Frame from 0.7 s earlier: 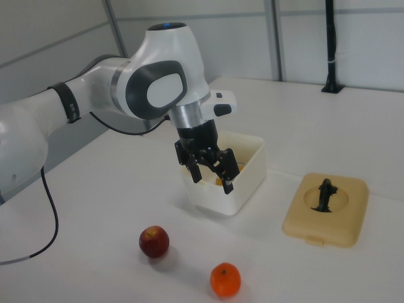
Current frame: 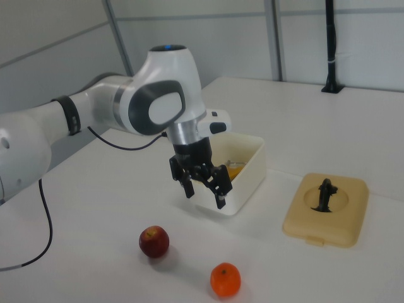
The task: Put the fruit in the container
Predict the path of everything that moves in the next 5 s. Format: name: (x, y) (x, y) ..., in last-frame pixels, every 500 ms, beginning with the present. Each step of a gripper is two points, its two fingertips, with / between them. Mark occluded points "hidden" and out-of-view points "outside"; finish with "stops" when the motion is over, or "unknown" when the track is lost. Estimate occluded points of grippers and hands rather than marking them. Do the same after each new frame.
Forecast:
orange: (225, 280) (225, 280) (225, 280) (227, 274) (231, 264) (235, 254) (219, 202) (211, 167) (228, 190) stops
gripper: (221, 206)/(192, 196) (213, 230)/(186, 220) (222, 247)/(196, 238) (240, 270)/(213, 261) (244, 286)/(218, 278) (245, 262)/(226, 253) (223, 179)/(208, 165) (211, 171)/(203, 157) (213, 167)/(204, 150) (178, 191)/(160, 183) (156, 227)/(138, 221)

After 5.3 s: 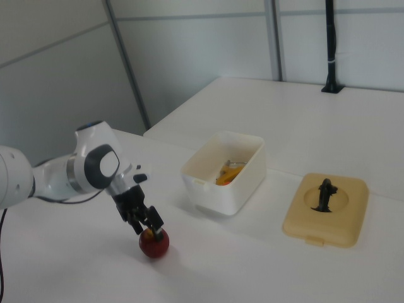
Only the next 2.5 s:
red apple: (154, 242) (166, 211) (177, 181) (189, 177) (201, 174) (213, 170)
gripper: (161, 239)/(142, 233) (164, 248)/(147, 242) (184, 191)/(170, 181) (206, 170)/(198, 154) (212, 167)/(204, 149) (202, 187)/(185, 178)

